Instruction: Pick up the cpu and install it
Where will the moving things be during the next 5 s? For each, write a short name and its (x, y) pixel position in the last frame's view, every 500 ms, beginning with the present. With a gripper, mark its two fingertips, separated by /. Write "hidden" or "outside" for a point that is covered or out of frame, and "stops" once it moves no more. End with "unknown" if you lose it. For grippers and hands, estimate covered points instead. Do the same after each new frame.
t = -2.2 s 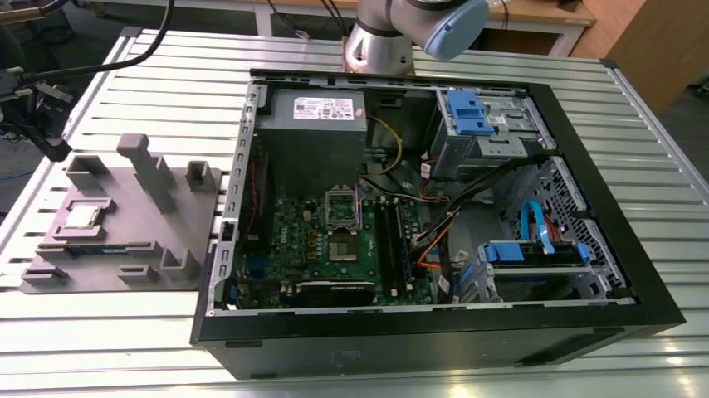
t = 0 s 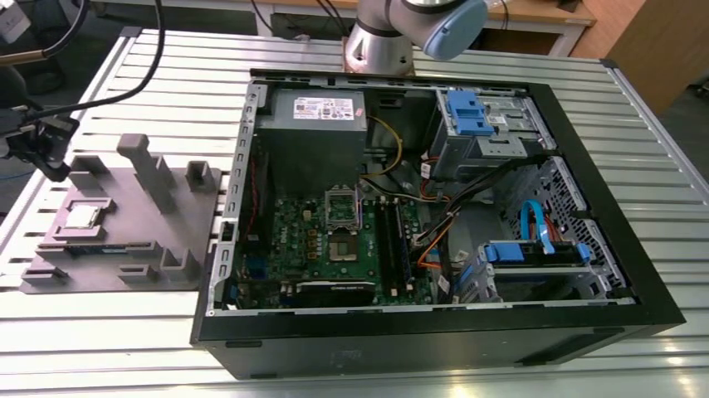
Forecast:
gripper: (67, 187)/(66, 187) (68, 191)/(67, 191) (68, 197)/(67, 196) (71, 207)/(70, 207) (74, 211)/(73, 211) (76, 213)/(75, 213) (76, 213)/(75, 213) (80, 213)/(72, 213) (88, 214)/(63, 212) (93, 213)/(56, 211) (97, 214)/(54, 212)

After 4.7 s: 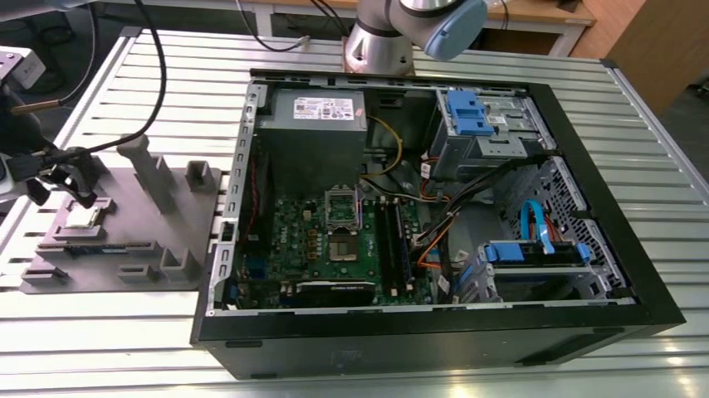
gripper: (94, 213)/(54, 211) (98, 216)/(56, 214) (101, 219)/(60, 217) (104, 223)/(64, 221) (105, 225)/(65, 223) stops

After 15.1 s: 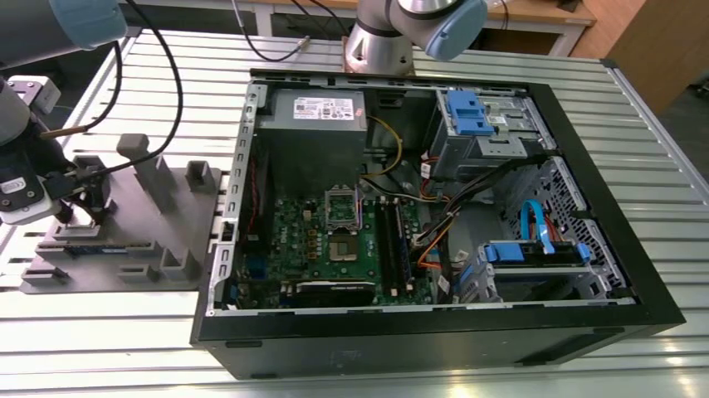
silver square CPU: (81, 216) (81, 216) (81, 216) (80, 215) (78, 214) (76, 213) (76, 213) (76, 213) (74, 211) (67, 204) (58, 195)
gripper: (107, 227)/(74, 227) (105, 227)/(76, 228) (105, 227)/(76, 228) (105, 226)/(76, 227) (103, 224)/(74, 225) (103, 224)/(73, 225) (102, 224)/(73, 224) (102, 224)/(73, 224) (100, 222)/(71, 222) (93, 214)/(63, 215) (84, 205)/(53, 205)

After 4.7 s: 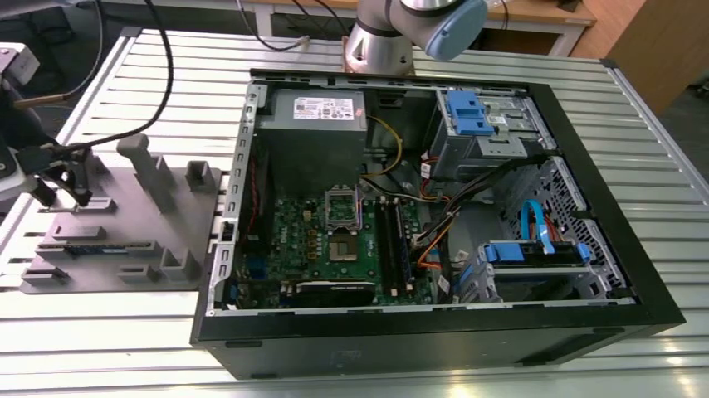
silver square CPU: (64, 201) (54, 190) (43, 178) (32, 166) (20, 153) (10, 143) (3, 137) (1, 135) (5, 135) (15, 134) (16, 131)
gripper: (90, 210)/(59, 211) (81, 201)/(48, 201) (71, 190)/(37, 191) (60, 179)/(25, 179) (48, 166)/(11, 166) (37, 154)/outside (30, 147)/outside (30, 147)/outside (32, 147)/outside (44, 147)/(5, 147) (55, 147)/(15, 147)

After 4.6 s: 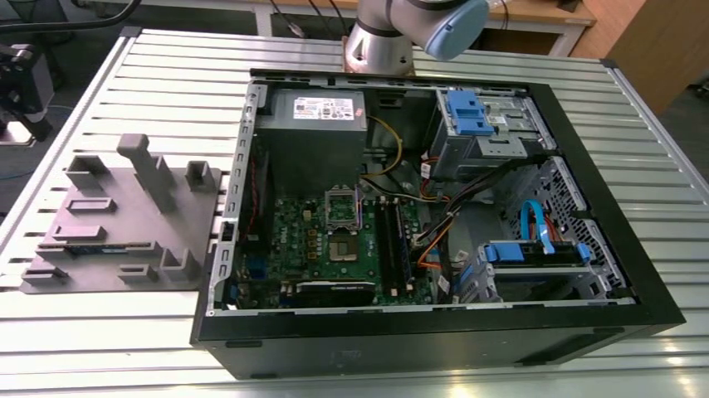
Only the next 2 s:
silver square CPU: (17, 134) (16, 130) (15, 126) (14, 122) (13, 119)
gripper: (47, 147)/(7, 147) (55, 147)/(16, 147) (51, 143)/(12, 143) (45, 135)/(5, 135) (42, 131)/(1, 131)

